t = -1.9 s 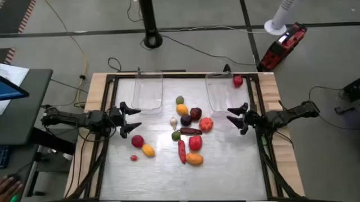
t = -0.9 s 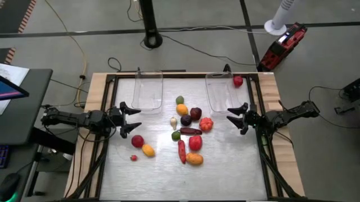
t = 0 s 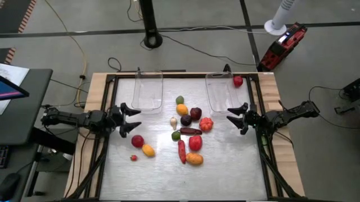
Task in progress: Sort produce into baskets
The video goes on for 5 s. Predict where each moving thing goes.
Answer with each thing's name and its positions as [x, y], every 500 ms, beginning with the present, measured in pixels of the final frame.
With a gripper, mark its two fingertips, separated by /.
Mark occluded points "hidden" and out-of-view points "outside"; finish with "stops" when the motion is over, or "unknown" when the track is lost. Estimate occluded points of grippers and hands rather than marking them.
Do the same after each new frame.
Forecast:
yellow mango: [148, 150] [148, 150] [148, 150] [148, 150] [148, 150] hidden hidden hidden [160, 122] [157, 111] [155, 105]
robot's left gripper: [141, 113]/[142, 123] [140, 110]/[141, 116] [140, 110]/[141, 117] [142, 112]/[142, 122] [154, 137]/[152, 148] [157, 147]/[155, 159] [151, 145]/[147, 156] [150, 140]/[148, 148] [158, 117]/[158, 126] [146, 92]/[151, 103] [146, 114]/[149, 128]
robot's right gripper: [227, 117]/[228, 109] [227, 117]/[228, 109] [229, 113]/[229, 106] [228, 117]/[229, 108] [227, 118]/[228, 108] [224, 122]/[226, 108] [224, 121]/[226, 108] [223, 120]/[226, 107] [223, 115]/[227, 103] [224, 115]/[227, 102] [226, 112]/[229, 99]

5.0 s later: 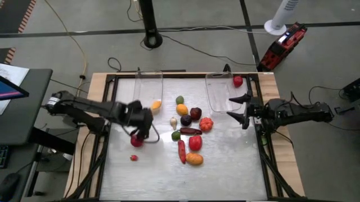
round red plum: [137, 141] hidden hidden hidden [152, 128] hidden [144, 86] stops
robot's left gripper: [146, 114]/[149, 128] [138, 129]/[142, 143] [134, 134]/[137, 147] [138, 135]/[140, 144] [154, 108]/[158, 118] [146, 88]/[153, 100] [151, 126]/[154, 140] [133, 152]/[137, 165] [133, 153]/[135, 162] [134, 154]/[135, 160] [138, 150]/[139, 154]

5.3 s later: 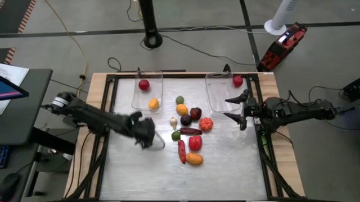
white garlic bulb: [174, 123] [174, 123] hidden hidden hidden hidden hidden hidden [214, 99] [219, 105] [220, 108]
robot's left gripper: [149, 127]/[150, 131] [148, 96]/[151, 100] [160, 102]/[166, 111] [175, 116]/[177, 125] [172, 115]/[175, 124] [172, 118]/[173, 123] [182, 112]/[183, 117] [206, 99]/[208, 104] [215, 97]/[216, 101] [212, 95]/[215, 106] [194, 107]/[196, 116]

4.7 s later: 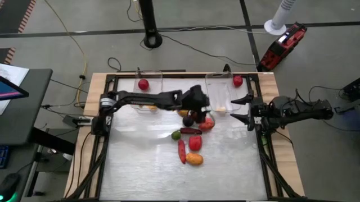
robot's left gripper: [208, 99]/[210, 109] [185, 113]/[187, 122] [172, 120]/[175, 129] [169, 121]/[170, 130] [175, 121]/[177, 130] [173, 127]/[175, 135] [172, 128]/[175, 137] stops
robot's right gripper: [230, 114]/[231, 101] [221, 118]/[223, 105] [226, 87]/[235, 79] [212, 99]/[216, 89] [206, 139]/[204, 125] [198, 152]/[194, 137] [195, 148]/[192, 134] [195, 147]/[191, 132] [199, 146]/[197, 131] [197, 145]/[196, 131] [196, 143]/[195, 130]

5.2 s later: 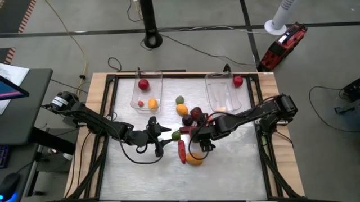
red bell pepper: [196, 135] [204, 115] [219, 98] [221, 88] stops
small orange pumpkin: [207, 123] hidden [207, 123] [207, 123] hidden [210, 123] hidden hidden [222, 101] hidden hidden
robot's right gripper: [198, 139]/[197, 126] [208, 120]/[209, 107] [219, 103]/[224, 90] [220, 109]/[224, 95] [206, 133]/[204, 119] [208, 130]/[206, 116] [209, 130]/[207, 120] [213, 109]/[215, 97] [217, 100]/[222, 87] [198, 121]/[200, 106] [195, 119]/[196, 105]

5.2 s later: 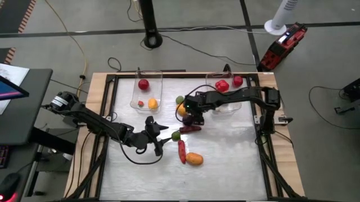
dark red apple: hidden hidden hidden hidden [160, 102] [158, 92] [155, 86] stops
yellow lemon: [182, 110] [182, 110] [182, 110] [182, 110] [182, 110] [182, 110] [182, 110] [181, 109] [180, 108] [169, 102] [156, 98]
dark purple plum: [187, 120] [187, 120] [187, 120] [187, 120] [187, 120] [187, 120] [187, 120] [193, 123] [201, 127] [208, 130] [207, 130]
robot's left gripper: [169, 128]/[172, 137] [168, 128]/[172, 137] [168, 128]/[172, 137] [159, 125]/[162, 135] [144, 119]/[149, 129] stops
robot's right gripper: [195, 117]/[196, 104] [196, 116]/[196, 106] [200, 108]/[202, 97] [178, 111]/[179, 99] [153, 104]/[155, 92] [150, 97]/[153, 84] [171, 105]/[173, 93] [179, 112]/[182, 101] [180, 114]/[183, 105] [164, 105]/[167, 95] [151, 104]/[154, 91]

